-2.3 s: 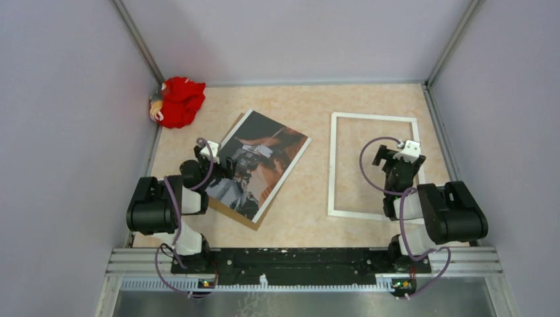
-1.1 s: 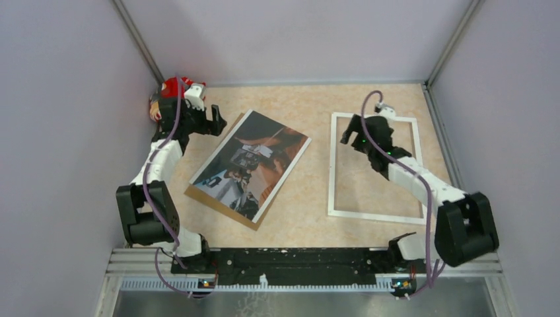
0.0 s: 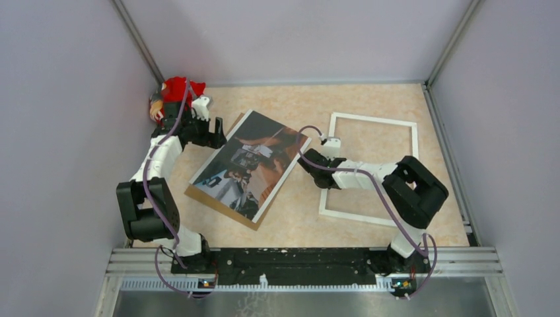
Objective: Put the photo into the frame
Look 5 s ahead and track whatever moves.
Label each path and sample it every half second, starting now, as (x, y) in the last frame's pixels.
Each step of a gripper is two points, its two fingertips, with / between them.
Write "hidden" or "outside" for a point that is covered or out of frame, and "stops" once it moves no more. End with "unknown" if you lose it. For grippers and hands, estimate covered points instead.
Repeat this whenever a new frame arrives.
wooden picture frame: (369, 169) (354, 159) (335, 150) (329, 147) (329, 145) (331, 143) (334, 143) (337, 143) (343, 143) (347, 143) (352, 143)
robot's left gripper: (206, 136)/(226, 141) (219, 146)/(236, 150) (227, 147)/(243, 152) (228, 147)/(244, 152) (228, 144)/(244, 150) (263, 127)/(277, 138) (306, 109)/(321, 121) (320, 98)/(336, 112) (328, 103)/(343, 117) (338, 101)/(354, 116) (325, 112)/(341, 127)
robot's right gripper: (325, 175)/(329, 175) (314, 160)/(318, 160) (302, 145)/(305, 147) (295, 133)/(298, 135) (310, 133)/(311, 136) (327, 128)/(330, 135) (340, 129)/(345, 137) (338, 120)/(351, 132) (345, 128)/(362, 135) (351, 127)/(365, 131) (371, 128)/(376, 129)

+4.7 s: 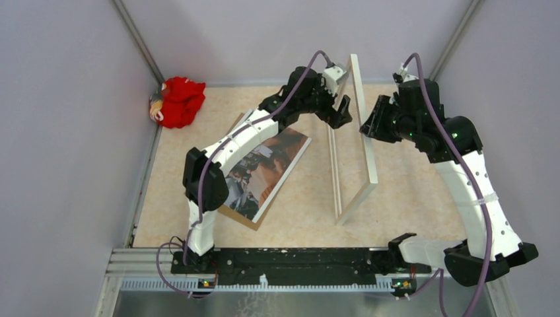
wooden picture frame: (349, 143) (354, 144) (357, 144) (361, 144) (356, 146) (335, 156) (333, 159) stops
printed photo: (252, 164) (252, 164) (252, 164) (252, 164) (250, 164) (240, 167) stops
brown backing board: (246, 169) (246, 169) (246, 169) (246, 169) (245, 170) (238, 173) stops
clear plastic sheet: (252, 164) (252, 164) (252, 164) (252, 164) (250, 164) (240, 167) stops
robot's left gripper: (335, 103)/(351, 118) (316, 114)/(333, 128) (295, 140)/(310, 155) (288, 140)/(301, 156) (288, 142)/(302, 159) (284, 140)/(298, 157) (266, 132)/(281, 148) (265, 144)/(279, 161) (266, 145)/(279, 161) (243, 128)/(260, 140) (213, 132)/(232, 142)
robot's right gripper: (363, 128)/(370, 130) (374, 129)/(380, 130) (371, 139)/(378, 141) (379, 142)/(385, 142) (381, 143)/(387, 144) (379, 169)/(384, 168) (381, 177)/(385, 177) (378, 178)/(383, 177) (371, 180)/(390, 176) (311, 147)/(335, 148) (274, 166)/(292, 165)

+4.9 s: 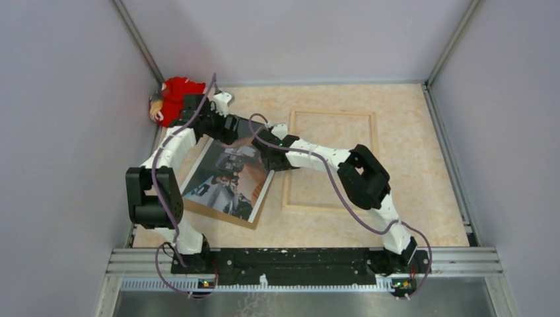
wooden picture frame: (332, 162) (336, 161) (344, 162) stops
robot's left gripper: (220, 127)/(238, 137) (200, 140)/(220, 149) (201, 149)/(220, 158) (202, 146)/(220, 156) (200, 137)/(219, 146) (169, 135)/(190, 142) (173, 150)/(194, 156) (185, 153)/(205, 159) (183, 143)/(203, 149) (170, 137)/(191, 142) (177, 140)/(198, 145)
robot's right gripper: (272, 167)/(292, 165) (290, 171)/(298, 170) (303, 172)/(309, 172) (300, 169)/(305, 170) (295, 164)/(311, 167) (267, 158)/(285, 162) (269, 166)/(287, 170) (269, 155)/(286, 161) (267, 151)/(283, 158) stops

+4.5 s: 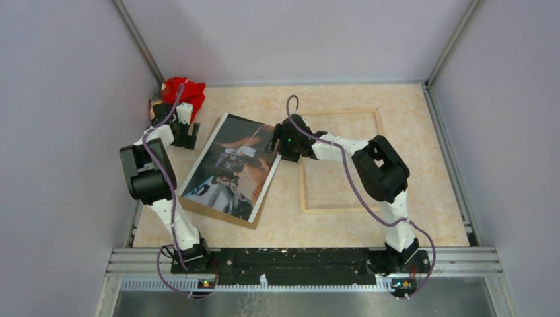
robot's left gripper: (172, 140)/(193, 145) (179, 141)/(199, 146) (179, 146)/(199, 151) (180, 146)/(200, 150) (180, 146)/(200, 150) (182, 146)/(201, 150) stops
robot's right gripper: (266, 150)/(281, 157) (264, 149)/(278, 157) (266, 147)/(277, 156) (263, 151)/(277, 157) (252, 144)/(268, 147) (261, 157)/(277, 158) (263, 160)/(279, 161) (261, 159)/(277, 159) (253, 145)/(265, 150) (252, 148)/(258, 151) (261, 154)/(261, 154)

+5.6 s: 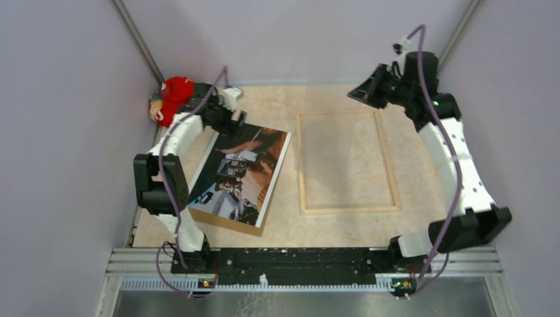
wooden picture frame: (345, 161) (345, 161) (345, 161) (345, 161) (345, 161) (342, 162) (335, 167) (330, 174) (326, 179) stops
printed photo: (240, 170) (240, 170) (236, 170) (222, 168) stops
brown backing board: (237, 176) (237, 176) (234, 175) (221, 173) stops
clear plastic sheet: (327, 142) (350, 159) (352, 162) (350, 162) (352, 161) (350, 164) (345, 166) (337, 166) (332, 169) (330, 175) (327, 179)
robot's left gripper: (225, 125)/(242, 135) (279, 150)/(290, 168) (268, 139)/(280, 158) (264, 139)/(277, 156) (290, 148)/(305, 159) (293, 152)/(303, 159) (284, 158)/(293, 165) (283, 156)/(289, 162) (277, 149)/(287, 158) stops
robot's right gripper: (347, 95)/(347, 95) (383, 127)/(383, 127) (384, 131)/(384, 131) (383, 132)/(383, 132) (387, 132)/(387, 132) (387, 133)/(387, 133) (378, 138)/(378, 138) (368, 136)/(368, 136) (365, 136)/(365, 136) (379, 161)/(380, 162) (378, 173)/(392, 182)

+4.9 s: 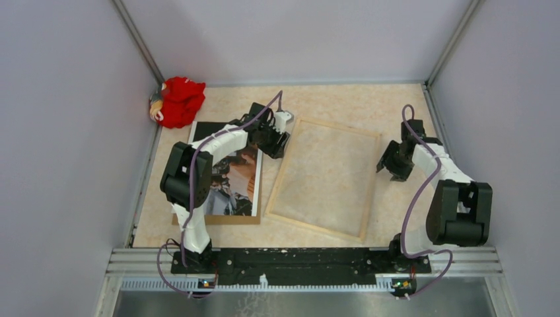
clear plastic sheet: (327, 179) (327, 179) (327, 179) (326, 178) (326, 175) (323, 167) (317, 161) (318, 171) (322, 174) stops
robot's left gripper: (274, 149)/(283, 156) (273, 149)/(282, 157) (272, 149)/(281, 157) (270, 152)/(279, 160) (269, 155)/(278, 163) (263, 151)/(270, 156) (261, 152)/(268, 156) (260, 152)/(266, 156) (260, 154)/(266, 158) (263, 158)/(269, 162) (267, 161)/(274, 165)
robot's right gripper: (379, 171)/(391, 179) (375, 183)/(390, 195) (370, 186)/(379, 197) (370, 188)/(371, 189) (367, 168)/(367, 168) (359, 138)/(359, 138) (342, 128)/(342, 128) (340, 157)/(340, 157) (353, 163)/(353, 163) (357, 167)/(357, 167) (358, 171)/(358, 171)

